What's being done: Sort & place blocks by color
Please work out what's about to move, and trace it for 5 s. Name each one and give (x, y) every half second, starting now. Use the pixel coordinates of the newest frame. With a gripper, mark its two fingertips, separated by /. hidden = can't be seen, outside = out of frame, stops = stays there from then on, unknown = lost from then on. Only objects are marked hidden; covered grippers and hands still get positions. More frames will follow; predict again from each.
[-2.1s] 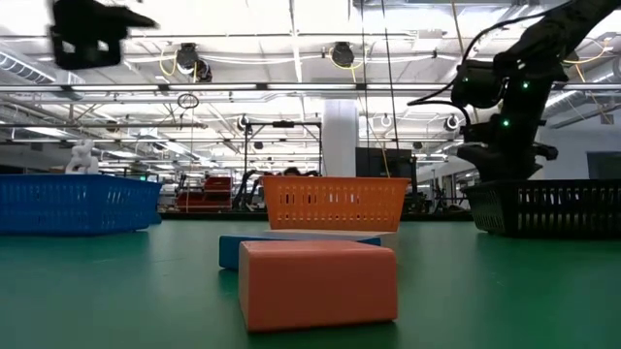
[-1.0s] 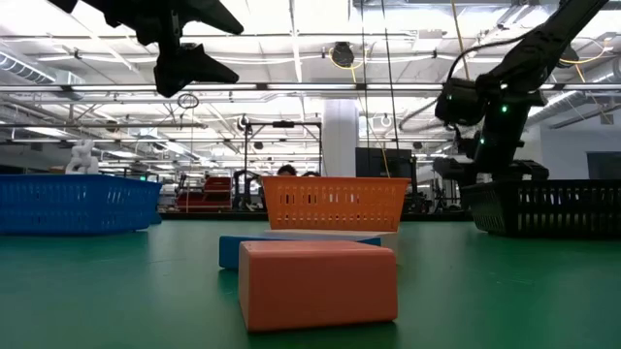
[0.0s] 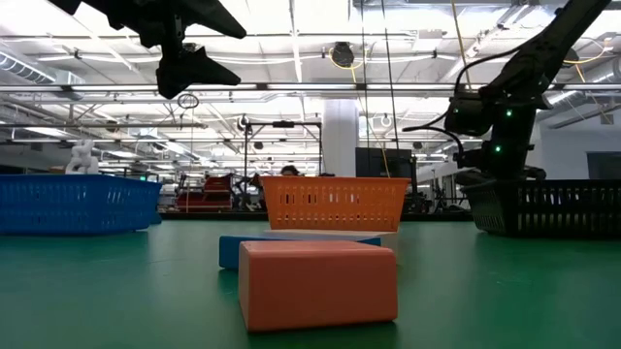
green block: hidden hidden hidden (489, 152) (553, 153) (583, 168) hidden hidden hidden hidden hidden
robot's left gripper: (240, 82)/(244, 37) (240, 80)/(245, 36) (248, 79)/(257, 41) (261, 74)/(272, 41) (256, 89)/(270, 62) (237, 120)/(254, 100) (198, 158)/(218, 150) (137, 181)/(160, 184) (137, 203)/(159, 207) (135, 218)/(157, 222) (141, 220)/(157, 223)
robot's right gripper: (485, 221)/(500, 217) (487, 225)/(495, 223) (457, 183)/(464, 185) (467, 140)/(471, 150) (566, 155)/(570, 168) (578, 160)/(587, 180) (541, 132)/(546, 164) (475, 71)/(471, 114) (465, 78)/(462, 118) stops

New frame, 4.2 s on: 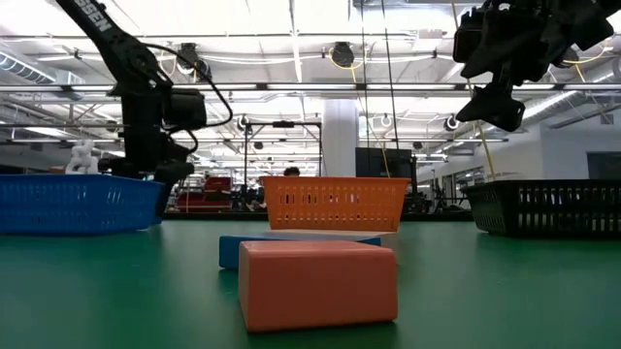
blue block: (152, 218) (156, 214) (161, 209) (172, 194) (191, 135) (143, 117) (83, 143) hidden hidden hidden hidden
robot's left gripper: (139, 212)/(160, 216) (136, 218)/(157, 222) (145, 221)/(155, 222) (165, 202)/(174, 201) (202, 139)/(209, 130) (122, 126)/(129, 107) (55, 166)/(66, 161) (59, 171)/(74, 167) (72, 168)/(89, 161) (177, 120)/(187, 96) (202, 111)/(212, 87)
robot's right gripper: (465, 78)/(461, 118) (465, 78)/(461, 117) (466, 79)/(460, 117) (453, 89)/(451, 122) (443, 98)/(444, 125) (443, 98)/(444, 124) (443, 98)/(443, 124) (437, 103)/(440, 125) (411, 72)/(415, 95) (368, 115)/(379, 128) (353, 160)/(365, 161)

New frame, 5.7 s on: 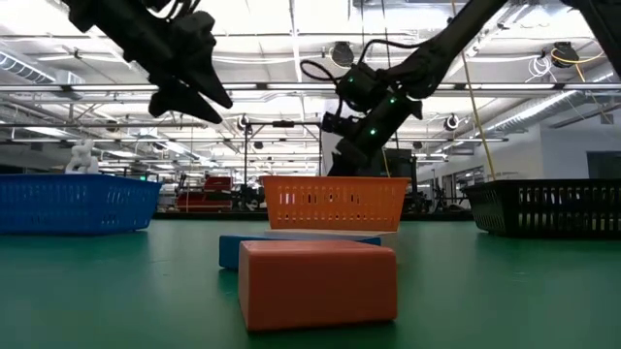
plain wooden block: hidden hidden hidden hidden hidden (298, 113) (294, 100) (288, 92) (285, 85) (286, 85) (290, 137)
robot's left gripper: (222, 122)/(231, 107) (227, 123)/(237, 112) (234, 115)/(245, 103) (235, 116)/(245, 102) (239, 110)/(247, 98) (258, 93)/(258, 86) (277, 78)/(279, 65) (283, 82)/(280, 69) (292, 90)/(293, 81) (292, 90)/(293, 81) (294, 140)/(297, 132)
robot's right gripper: (322, 192)/(326, 189) (317, 206)/(321, 204) (315, 205)/(318, 204) (314, 220)/(316, 219) (311, 199)/(313, 199) (311, 129)/(312, 132) (312, 109)/(312, 114) (306, 100)/(306, 105) (303, 93)/(302, 97) (358, 122)/(353, 133) (377, 122)/(379, 128)

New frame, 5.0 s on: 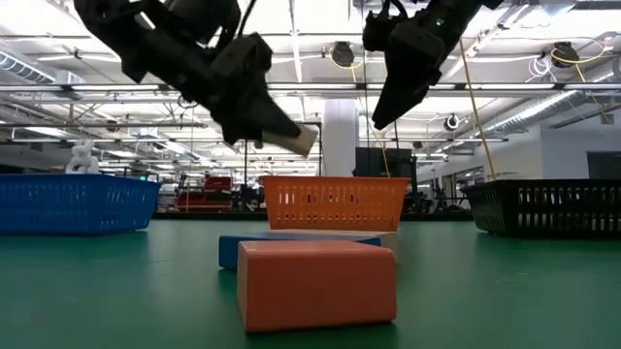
plain wooden block: (290, 137) (290, 157) hidden hidden hidden hidden hidden hidden hidden hidden hidden
small blue block: hidden hidden hidden hidden hidden hidden hidden hidden (201, 144) (131, 138) hidden
robot's left gripper: (294, 140)/(297, 132) (292, 171)/(296, 162) (301, 155)/(313, 134) (290, 155)/(301, 148) (282, 169)/(291, 168) (292, 198)/(302, 200) (299, 220)/(308, 222) (297, 184)/(304, 182) (192, 142)/(197, 136) (118, 161)/(121, 158) (91, 177)/(96, 175)
robot's right gripper: (377, 122)/(379, 128) (363, 114)/(368, 121) (363, 114)/(368, 121) (349, 118)/(355, 122) (346, 141)/(356, 144) (352, 151)/(361, 154) (353, 152)/(362, 154) (366, 152)/(376, 157) (401, 98)/(408, 120) (497, 114)/(507, 146) (560, 94)/(573, 137)

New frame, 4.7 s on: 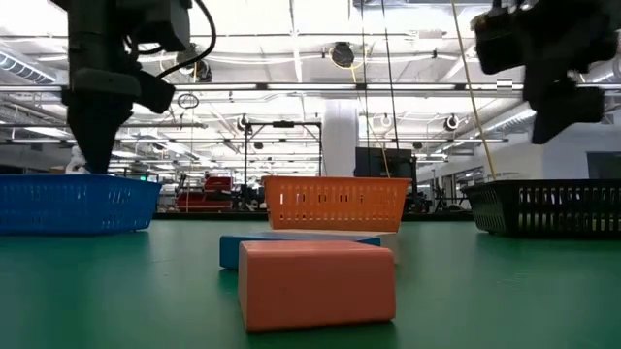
red-orange block: hidden hidden hidden hidden hidden hidden hidden (414, 22) (363, 2) hidden hidden
robot's left gripper: (100, 176)/(103, 175) (86, 176)/(92, 174) (126, 143)/(132, 130) (188, 104)/(192, 81) (189, 104)/(193, 81) (192, 105)/(196, 82) (243, 53)/(236, 29) outside outside outside outside
robot's right gripper: (522, 106)/(534, 143) (581, 89)/(591, 135) outside outside outside outside outside outside/(377, 22) outside outside/(325, 2) outside

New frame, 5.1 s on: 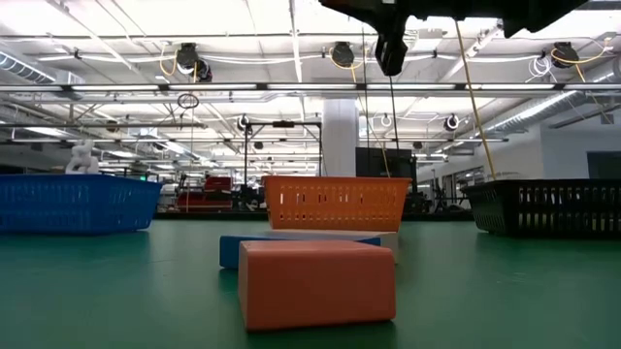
robot's left gripper: outside outside (240, 15)/outside outside outside outside (129, 9)/outside (164, 17)/outside (168, 18)/outside (168, 18)/outside (164, 25)/outside
robot's right gripper: outside outside outside/(474, 50) (487, 21)/(473, 89) outside/(513, 71) outside outside outside outside outside outside

